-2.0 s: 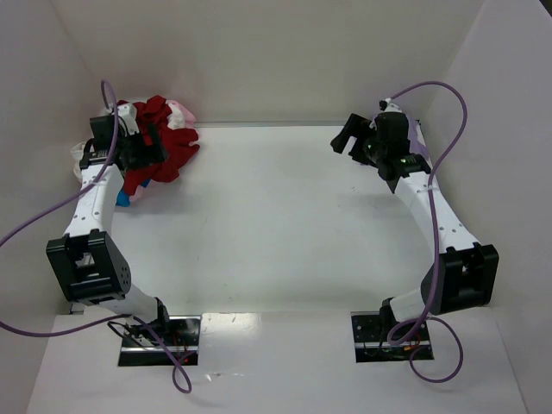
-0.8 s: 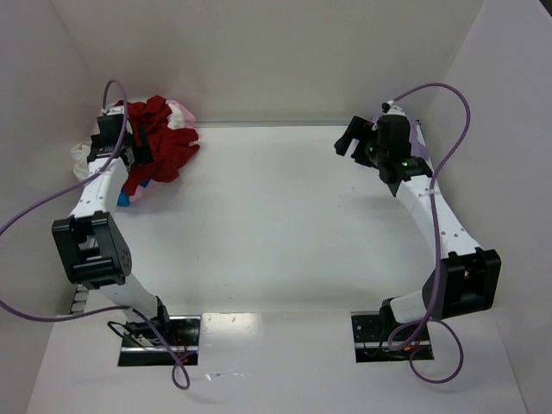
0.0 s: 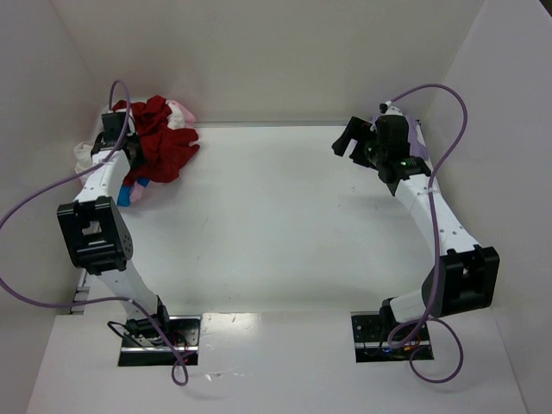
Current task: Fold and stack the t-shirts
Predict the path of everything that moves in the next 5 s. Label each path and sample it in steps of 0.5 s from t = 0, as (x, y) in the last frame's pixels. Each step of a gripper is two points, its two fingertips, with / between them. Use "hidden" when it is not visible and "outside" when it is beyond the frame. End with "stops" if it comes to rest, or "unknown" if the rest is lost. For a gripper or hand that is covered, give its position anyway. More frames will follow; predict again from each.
red t-shirt: (155, 141) (150, 136) (225, 152) (242, 167) (249, 179) (248, 180) (249, 181) (254, 179) (286, 170) (324, 172) (330, 185)
robot's left gripper: (137, 162)/(137, 162) (140, 98)/(140, 98) (230, 104)/(230, 104) (250, 143)/(250, 143) (265, 139)/(265, 139) (266, 141)/(266, 141) (266, 143)/(266, 143) (266, 143)/(266, 143) (260, 141)/(264, 143) (246, 172)/(266, 181) (276, 211)/(293, 227)
robot's right gripper: (335, 145)/(360, 155) (333, 144)/(358, 153) (336, 140)/(361, 149) (313, 152)/(334, 153) (283, 168)/(304, 162) (280, 165)/(302, 157) (271, 162)/(292, 154) (271, 152)/(276, 151) (291, 138)/(291, 138) (328, 129)/(328, 129) (335, 147)/(335, 147)

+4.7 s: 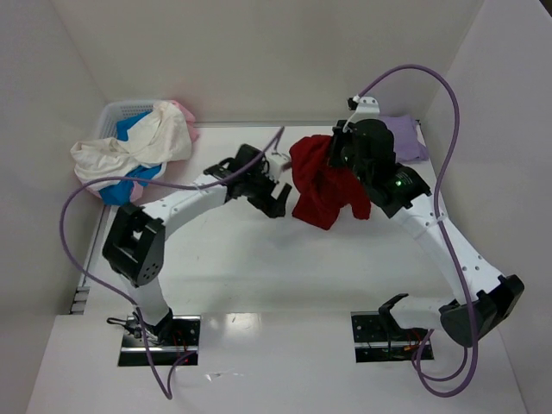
red t-shirt: (327, 179) (332, 188) (334, 194) (334, 197) (335, 197) (322, 185) (276, 145) (277, 140) (284, 174) (282, 203) (286, 218)
robot's left gripper: (266, 200)/(285, 215) (282, 202)/(300, 217) (294, 203)/(308, 215) (300, 204)/(310, 213) (299, 205)/(310, 213) (301, 208)/(301, 208) (226, 106)/(226, 106) (165, 96)/(165, 96) (183, 150)/(183, 150) (186, 172)/(186, 172) (199, 180)/(199, 180)
robot's right gripper: (327, 143)/(327, 143) (344, 154)/(344, 154) (347, 164)/(347, 164) (348, 167)/(348, 167) (348, 167)/(348, 167) (352, 167)/(352, 167) (368, 160)/(368, 160) (384, 121)/(384, 121) (377, 136)/(377, 136) (364, 165)/(364, 165) (355, 193)/(355, 193)

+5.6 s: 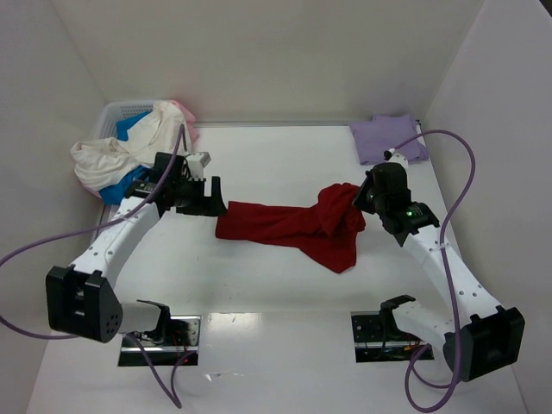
red t-shirt: (304, 225) (304, 225) (304, 226) (304, 226) (304, 226) (306, 227) (307, 230) (306, 232) (306, 232) (294, 209) (284, 158)
robot's left gripper: (203, 211)/(227, 212) (211, 213)/(233, 212) (221, 207)/(236, 206) (230, 209)/(231, 209) (222, 216)/(236, 216) (228, 222)/(228, 222) (240, 237)/(240, 237) (228, 234)/(252, 236) (227, 241)/(251, 240) (241, 232)/(241, 232) (214, 140)/(214, 140)
robot's right gripper: (355, 195)/(355, 195) (354, 196)/(354, 196) (354, 198)/(354, 198) (354, 198)/(354, 198) (353, 198)/(353, 198) (352, 198)/(352, 198) (352, 198)/(352, 198) (352, 198)/(352, 198) (352, 198)/(352, 198) (352, 198)/(352, 198) (361, 148)/(361, 148)

